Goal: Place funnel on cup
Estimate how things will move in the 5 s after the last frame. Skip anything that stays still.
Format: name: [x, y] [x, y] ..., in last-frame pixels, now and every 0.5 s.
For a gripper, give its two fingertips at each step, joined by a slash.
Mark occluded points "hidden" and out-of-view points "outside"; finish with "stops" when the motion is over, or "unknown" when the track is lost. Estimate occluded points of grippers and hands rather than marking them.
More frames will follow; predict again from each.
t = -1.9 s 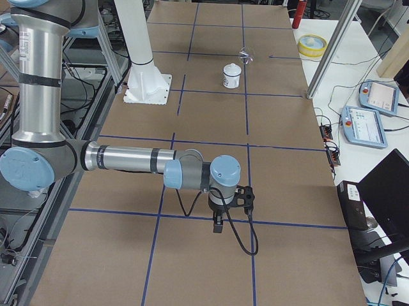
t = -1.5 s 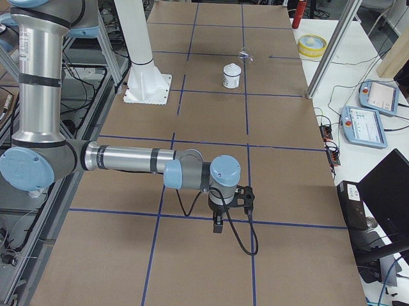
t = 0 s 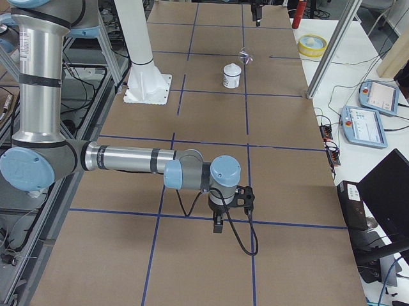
white round lid with knob: [232, 69] [232, 69] [232, 69] [232, 69] [232, 69] [232, 69] [232, 69] [232, 69] [230, 65] [227, 59] [222, 59]
robot's left gripper: [253, 23]/[256, 28] [245, 48]/[250, 55] [237, 58]/[241, 67] [234, 58]/[237, 66] [234, 59]/[237, 67] [231, 63]/[234, 71] [230, 64]/[233, 71] [231, 64]/[233, 71] [231, 67]/[232, 70] [228, 60]/[230, 63] [218, 54]/[220, 57]

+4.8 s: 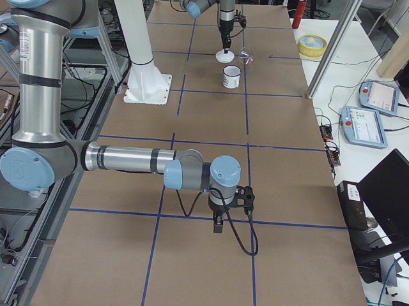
white round lid with knob: [225, 56] [217, 63] [210, 70] [206, 74] stops
robot's left gripper: [224, 53]/[225, 56] [211, 60]/[212, 63] [206, 69]/[207, 72] [204, 71]/[205, 74] [204, 71]/[205, 74] [210, 61]/[213, 69] [228, 44]/[234, 50] [236, 44]/[247, 45] [240, 51]/[251, 47] [243, 52]/[253, 46] [246, 54]/[255, 47]

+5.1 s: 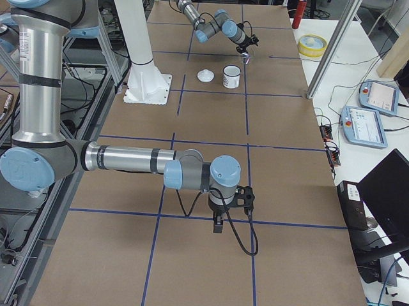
clear funnel: [246, 55] [247, 54] [248, 52] [248, 49] [245, 45] [241, 41] [238, 39] [233, 39] [229, 38] [231, 46] [234, 55]
robot's left gripper: [247, 54]/[256, 48] [249, 54]/[255, 50] [254, 49]/[254, 49] [254, 37]/[255, 37] [251, 35]/[252, 35] [248, 35]/[249, 35] [242, 35]/[242, 35] [239, 36]/[239, 36] [235, 38]/[235, 38] [235, 47]/[236, 48] [239, 59]/[240, 60]

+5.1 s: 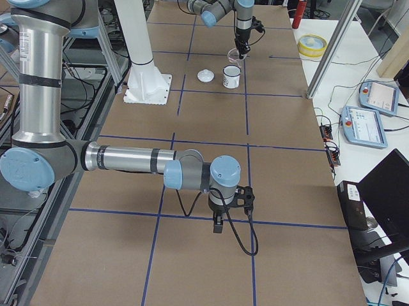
clear funnel: [235, 57] [235, 59] [232, 61] [227, 64] [224, 66] [227, 67] [230, 68] stops
robot's left gripper: [240, 61]/[240, 61] [240, 65]/[240, 65] [238, 63]/[238, 64] [230, 68]/[230, 69] [227, 70]/[227, 71] [226, 66]/[231, 73] [226, 53]/[229, 61] [237, 26]/[236, 33] [241, 2]/[238, 9] outside/[227, 3] outside/[224, 2]

